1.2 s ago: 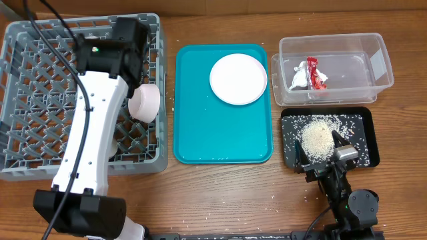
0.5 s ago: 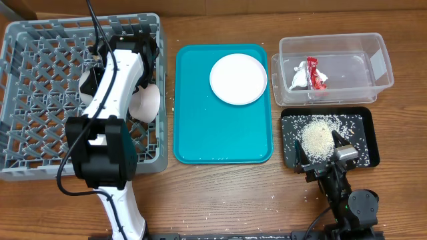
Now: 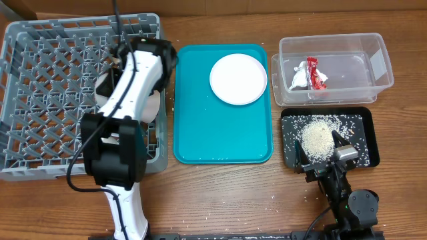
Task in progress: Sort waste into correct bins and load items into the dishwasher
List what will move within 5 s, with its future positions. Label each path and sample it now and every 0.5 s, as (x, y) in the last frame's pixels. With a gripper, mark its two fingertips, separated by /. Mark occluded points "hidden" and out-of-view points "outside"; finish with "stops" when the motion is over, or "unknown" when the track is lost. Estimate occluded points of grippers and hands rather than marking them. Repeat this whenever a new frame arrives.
pale grey bowl: (111, 91) (101, 90) (100, 89) (99, 88) (98, 87) (97, 88) (108, 92) (123, 97) stops
pale pink plate: (238, 79) (238, 79) (238, 79) (238, 79) (238, 79) (238, 79) (238, 79) (238, 79) (238, 80) (216, 83) (144, 73)
robot's left gripper: (98, 93)/(99, 93) (88, 93)/(88, 93) (88, 91)/(88, 91) (88, 89)/(88, 89) (87, 87)/(87, 87) (82, 90)/(82, 90) (102, 89)/(106, 90) (150, 73)/(175, 70) (206, 74)/(223, 73) (207, 100)/(207, 100) (105, 72)/(105, 72)

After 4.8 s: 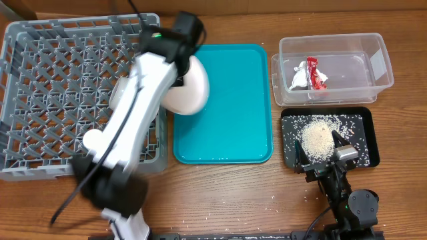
pale pink plate: (184, 85) (84, 55) (76, 69) (83, 90) stops
robot's left gripper: (156, 83)/(156, 83) (65, 62)/(65, 62) (59, 72)/(59, 72) (61, 72)/(101, 70) (94, 107)/(144, 102) (92, 86)/(145, 88) (108, 120)/(154, 128) (131, 132)/(169, 140) (139, 138)/(173, 146) stops

